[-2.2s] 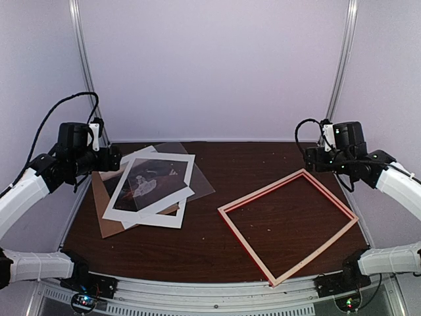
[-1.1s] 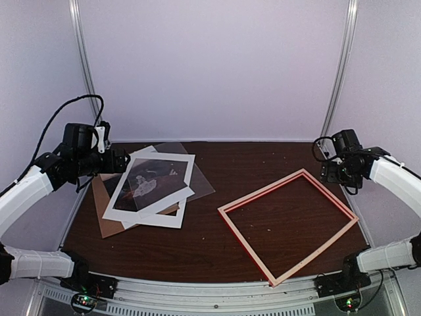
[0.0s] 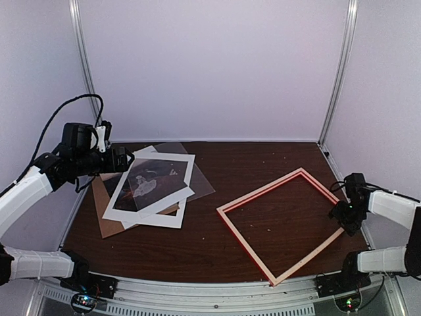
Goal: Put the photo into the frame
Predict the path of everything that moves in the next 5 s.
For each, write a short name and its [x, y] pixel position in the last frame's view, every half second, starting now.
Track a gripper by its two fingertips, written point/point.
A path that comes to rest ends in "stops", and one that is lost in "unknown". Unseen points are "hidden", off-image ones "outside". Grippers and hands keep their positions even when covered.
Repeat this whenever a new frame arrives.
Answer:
red wooden picture frame: [289, 217] [281, 212] [273, 204] [266, 201] stops
robot's left gripper: [111, 159]/[134, 157] [112, 160]/[134, 157] [119, 169]/[141, 167] [120, 173]/[143, 171] [119, 184]/[143, 183] [111, 184]/[133, 180] [115, 181]/[135, 174] [120, 180]/[139, 172] [117, 180]/[137, 172] [125, 185]/[140, 176] [130, 187]/[144, 177]
robot's right gripper: [332, 217]/[345, 230] [331, 215]/[337, 219] [324, 193]/[328, 194] [299, 179]/[303, 179] [288, 176]/[293, 176] [273, 166]/[289, 164] [209, 159]/[224, 157] [193, 171]/[207, 172] [201, 173]/[217, 174] [197, 173]/[213, 175] [194, 174]/[208, 177]

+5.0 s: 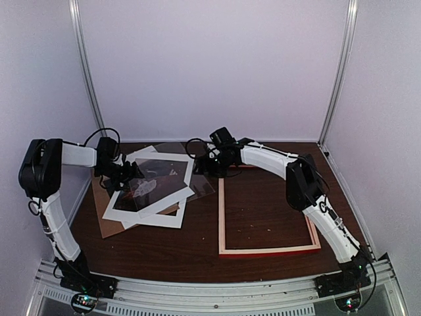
robot's left gripper: [130, 187]/[144, 177] [130, 190]/[144, 180] [126, 193]/[141, 183] [126, 189]/[141, 180] [128, 190]/[142, 181] [133, 189]/[145, 179] [122, 182]/[136, 174] [125, 181]/[139, 174] [129, 180]/[142, 172] [132, 178]/[143, 169] [135, 179]/[144, 170]
robot's right gripper: [195, 174]/[209, 176] [193, 181]/[206, 185] [193, 184]/[206, 189] [191, 176]/[204, 182] [190, 175]/[201, 183] [191, 178]/[201, 186] [192, 177]/[204, 185] [192, 177]/[204, 185] [192, 176]/[204, 184] [193, 175]/[204, 183] [196, 175]/[207, 183]

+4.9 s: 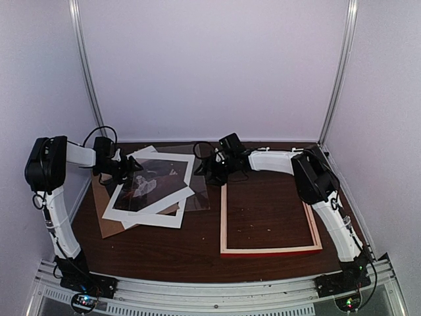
clear plastic sheet: [166, 178] [170, 178] [173, 177] [176, 176] [179, 177] [182, 177] [183, 177] [184, 176] [185, 175] stops
robot's left gripper: [134, 178]/[144, 169] [135, 177]/[143, 166] [137, 171]/[144, 161] [140, 169]/[147, 161] [142, 168]/[147, 160] [149, 164]/[154, 158] [151, 163]/[155, 160] [158, 165]/[160, 163] stops
robot's right gripper: [195, 175]/[206, 183] [198, 176]/[209, 183] [198, 177]/[210, 183] [196, 180]/[207, 185] [196, 181]/[207, 186] stops

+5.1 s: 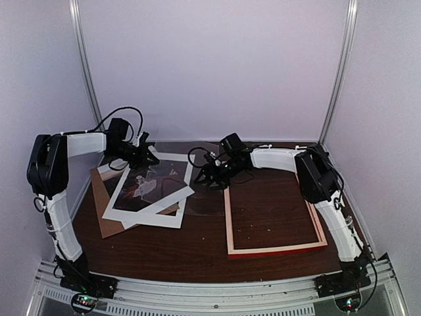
red wooden picture frame: [269, 202] [269, 202] [269, 202] [269, 202] [266, 202] [255, 203] [243, 205] stops
clear plastic sheet: [185, 171] [174, 161] [171, 154] [178, 151] [180, 151] [185, 155] [202, 164] [234, 177] [255, 190] [252, 196] [249, 199]
robot's left gripper: [159, 162]/[159, 162] [151, 145]/[151, 145] [149, 131]/[149, 131] [154, 128]/[154, 128] [157, 130]/[157, 130] [160, 131]/[160, 131] [177, 140]/[177, 139] [214, 152]/[214, 152] [235, 176]/[235, 176] [226, 187]/[226, 187] [219, 195]/[219, 195]
robot's right gripper: [196, 183]/[207, 188] [241, 157]/[253, 163] [289, 180]/[305, 181] [302, 195]/[315, 195] [302, 199]/[309, 200] [290, 202]/[296, 202] [277, 199]/[290, 202] [306, 181]/[319, 186] [310, 178]/[323, 183] [305, 181]/[318, 186] [293, 190]/[308, 195]

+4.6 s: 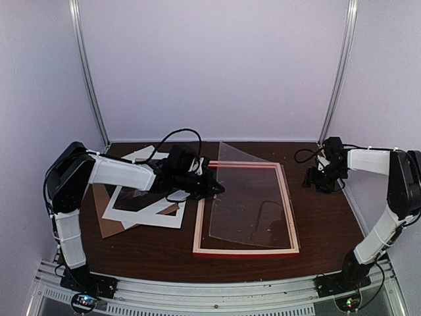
robot's left gripper: [223, 190]/[223, 190] [217, 197]/[217, 197] [215, 198]/[215, 198] [215, 197]/[215, 197] [214, 196]/[215, 196] [214, 196]/[214, 196] [214, 196]/[214, 196] [216, 195]/[216, 194] [216, 195]/[216, 195] [216, 196]/[217, 196] [219, 195]/[220, 195]
robot's right gripper: [302, 185]/[315, 190] [293, 192]/[307, 196] [290, 190]/[305, 195] [290, 190]/[305, 194] [289, 190]/[304, 194] [289, 190]/[304, 193] [289, 190]/[304, 193] [289, 189]/[304, 193] [289, 189]/[304, 193] [288, 190]/[303, 194] [285, 191]/[300, 194]

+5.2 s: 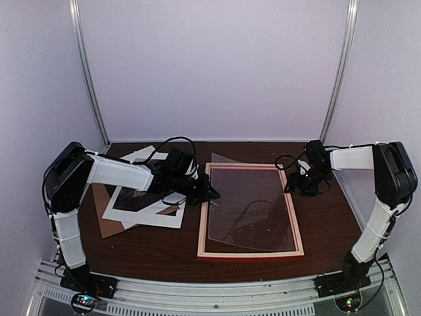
robot's left gripper: [219, 196]/[220, 196] [220, 199]/[220, 198] [219, 204]/[222, 201] [219, 207]/[225, 202] [218, 208]/[226, 202] [211, 211]/[223, 205] [207, 205]/[219, 199] [181, 177]/[197, 175] [132, 177]/[151, 173] [114, 181]/[131, 173] [114, 181]/[130, 174]
robot's right gripper: [284, 191]/[299, 194] [284, 191]/[298, 194] [282, 191]/[296, 194] [261, 183]/[275, 186] [240, 194]/[253, 198] [240, 194]/[252, 198] [240, 196]/[252, 200] [239, 193]/[253, 196] [211, 181]/[225, 182] [173, 200]/[186, 200] [171, 202]/[185, 202]

